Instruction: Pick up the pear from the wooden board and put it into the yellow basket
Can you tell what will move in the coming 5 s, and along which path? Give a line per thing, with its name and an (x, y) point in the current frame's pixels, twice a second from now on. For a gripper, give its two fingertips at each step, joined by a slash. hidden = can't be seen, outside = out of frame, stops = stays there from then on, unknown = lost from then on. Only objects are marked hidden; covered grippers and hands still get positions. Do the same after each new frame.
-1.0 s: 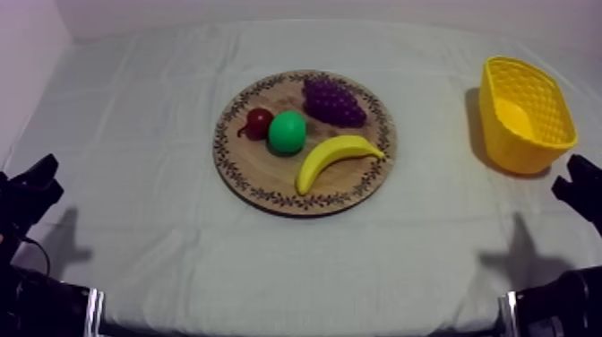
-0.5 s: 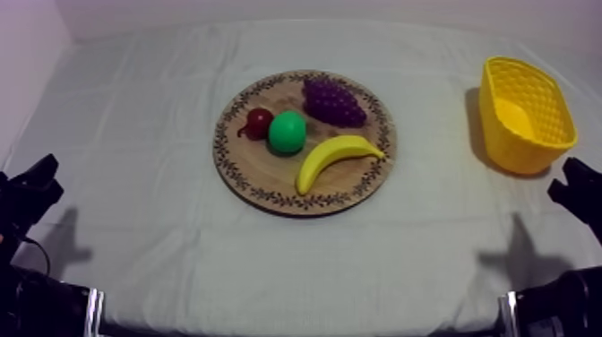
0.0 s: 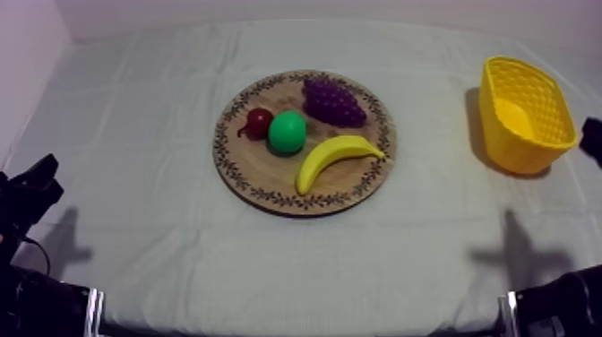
green pear: (287, 132) (287, 132) (287, 132) (287, 132) (287, 132) (287, 132) (287, 132) (288, 133) (291, 132) (297, 128) (303, 124)
small red apple: (258, 123) (258, 123) (258, 123) (258, 123) (258, 123) (258, 123) (258, 123) (257, 124) (257, 128) (259, 136) (261, 143)
robot's right gripper: (577, 122)/(577, 122) (570, 6)/(570, 6) outside (399, 10)/(399, 10) (332, 59)/(360, 59) (286, 74)/(351, 72) (266, 116)/(325, 110) (259, 139)/(314, 132) (265, 144)/(319, 138) (273, 150)/(313, 143) (276, 145)/(314, 138)

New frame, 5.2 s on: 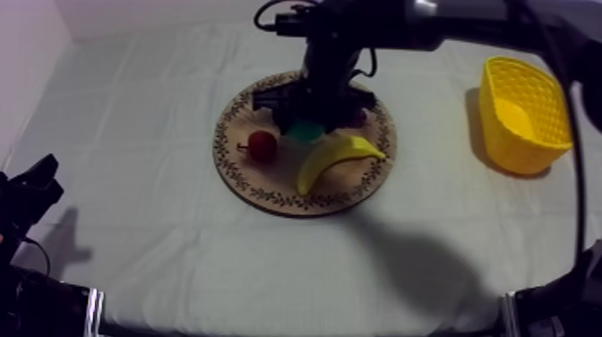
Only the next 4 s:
green pear: (306, 122) (390, 64) (475, 42) (530, 72) (529, 105) (520, 134) (515, 137) stops
robot's right gripper: (281, 139)/(320, 132) (332, 77)/(374, 74) (441, 48)/(480, 56) (496, 77)/(530, 92) (494, 88)/(531, 106) (511, 72)/(553, 94) (559, 52)/(585, 68) (591, 85)/(597, 88) (563, 154)/(564, 154)

